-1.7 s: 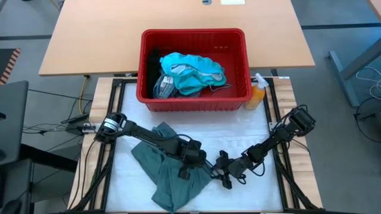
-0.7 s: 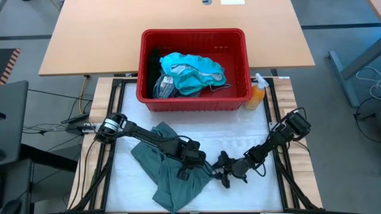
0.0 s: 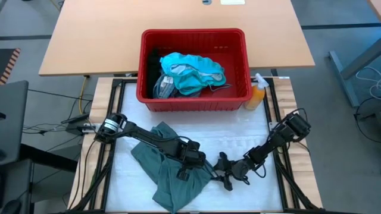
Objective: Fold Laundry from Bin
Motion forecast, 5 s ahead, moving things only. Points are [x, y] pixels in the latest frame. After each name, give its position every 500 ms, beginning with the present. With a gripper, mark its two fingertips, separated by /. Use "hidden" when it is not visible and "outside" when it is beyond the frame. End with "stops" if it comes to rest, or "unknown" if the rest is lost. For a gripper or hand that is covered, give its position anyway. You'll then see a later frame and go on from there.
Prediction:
robot's left gripper: [194, 165]/[194, 165] [194, 165]/[194, 165] [194, 165]/[194, 165] [194, 165]/[194, 165] [194, 165]/[194, 165] [194, 165]/[194, 165] [194, 165]/[194, 165] [193, 164]/[193, 164] [198, 159]/[198, 159] [196, 151]/[196, 151] [196, 149]/[196, 149]
robot's right gripper: [211, 179]/[211, 170] [212, 169]/[212, 160] [204, 173]/[203, 165] [206, 173]/[205, 165] [204, 166]/[204, 158] [205, 163]/[205, 155] [206, 168]/[206, 159] [207, 175]/[206, 167] [208, 176]/[206, 168] [207, 173]/[206, 165] [208, 171]/[208, 170]

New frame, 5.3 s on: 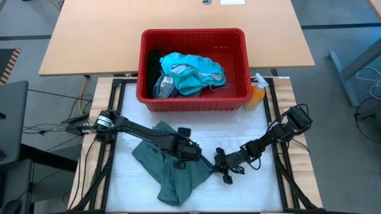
dark green garment: [172, 163] [173, 165] [173, 166] [174, 167] [174, 167] [174, 167] [177, 167] [190, 168] [203, 169] [211, 168] [202, 156]
robot's left gripper: [187, 147]/[187, 150] [177, 173]/[178, 178] [178, 204]/[178, 212] [176, 202]/outside [177, 196]/[175, 209] [179, 194]/[178, 203] [173, 188]/[173, 188] [183, 181]/[183, 181] [191, 186]/[191, 186] [185, 165]/[185, 165] [178, 118]/[178, 118]
robot's right gripper: [211, 173]/[211, 172] [210, 173]/[210, 172] [212, 177]/[212, 176] [213, 178]/[212, 177] [213, 178]/[212, 177] [210, 176]/[210, 175] [207, 172]/[207, 171] [214, 167]/[213, 167] [240, 161]/[239, 160] [227, 136]/[226, 135] [204, 104]/[204, 103]

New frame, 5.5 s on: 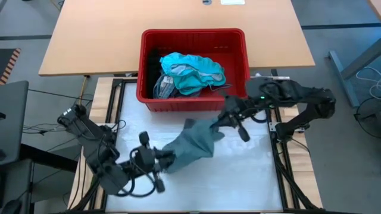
dark green garment: [193, 144] [204, 180] [182, 118] [202, 153] [211, 169] [212, 169] [214, 169] [216, 169] [217, 167] [209, 160] [203, 157]
robot's left gripper: [178, 153]/[178, 153] [183, 166]/[183, 166] [157, 119]/[157, 119] [187, 190]/[187, 190] [198, 207]/[198, 207] [194, 191]/[194, 199] [197, 174]/[195, 184] [192, 164]/[189, 175] [190, 158]/[188, 163] [176, 143]/[176, 143] [173, 146]/[173, 146]
robot's right gripper: [211, 130]/[211, 129] [216, 139]/[216, 138] [193, 103]/[193, 102] [232, 180]/[232, 180] [242, 207]/[241, 206] [250, 202]/[249, 200] [252, 200]/[250, 197] [270, 203]/[268, 196] [262, 195]/[259, 188] [237, 156]/[239, 150] [225, 148]/[227, 144]

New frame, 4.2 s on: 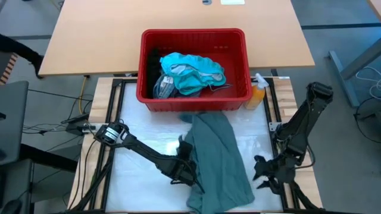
dark green garment: [215, 163] [205, 159] [202, 157] [200, 157] [197, 156] [197, 156] [197, 156] [199, 157] [203, 158] stops
robot's left gripper: [185, 152]/[185, 153] [176, 145]/[176, 145] [169, 146]/[169, 146] [164, 140]/[162, 146] [177, 164]/[181, 170] [181, 148]/[186, 152] [183, 136]/[191, 141] [183, 139]/[192, 144] [196, 141]/[203, 147] [203, 147]/[205, 149] [203, 153]/[203, 153]
robot's right gripper: [257, 189]/[253, 181] [232, 143]/[236, 138] [224, 154]/[226, 150] [228, 170]/[229, 165] [224, 169]/[226, 164] [224, 169]/[226, 164] [226, 171]/[227, 166] [225, 170]/[226, 165] [227, 172]/[228, 167] [228, 165]/[230, 160] [232, 140]/[236, 138]

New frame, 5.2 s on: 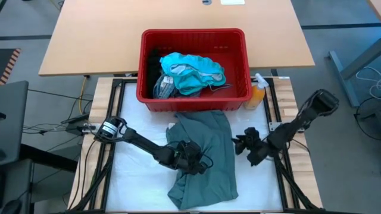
dark green garment: [204, 159] [204, 159] [204, 160] [203, 162] [202, 164] [201, 165] [201, 165] [201, 165] [202, 166] [203, 170] [207, 175]
robot's left gripper: [203, 153]/[203, 153] [204, 156]/[204, 156] [203, 156]/[203, 156] [205, 161]/[205, 161] [210, 174]/[210, 174] [200, 177]/[200, 177] [200, 177]/[200, 177] [199, 178]/[199, 178] [195, 178]/[195, 178] [190, 169]/[191, 171] [189, 149]/[192, 151]
robot's right gripper: [231, 138]/[236, 135] [227, 131]/[232, 128] [225, 137]/[226, 136] [221, 147]/[221, 147] [218, 170]/[218, 169] [224, 170]/[224, 166] [215, 178]/[214, 170] [205, 178]/[206, 169] [204, 172]/[204, 171] [222, 175]/[221, 175] outside

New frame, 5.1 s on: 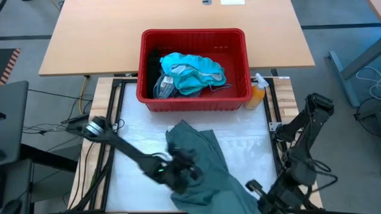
dark green garment: [208, 176] [211, 180] [213, 181] [211, 169] [198, 175] [186, 182] [180, 188] [178, 187] stops
robot's left gripper: [197, 152]/[199, 154] [228, 192]/[228, 192] outside outside outside [190, 203]/[190, 203] [192, 205]/[192, 205] [183, 202]/[183, 202] [182, 206]/[182, 206] [180, 210]/[180, 210] [183, 203]/[183, 203]
robot's right gripper: outside outside [232, 154]/[232, 153] [225, 107]/[225, 106] [217, 100]/[217, 100] [228, 111]/[228, 107] [249, 135]/[244, 126] [235, 171]/[230, 161] [205, 170]/[207, 161] [191, 177]/[194, 168] [188, 184]/[190, 175]

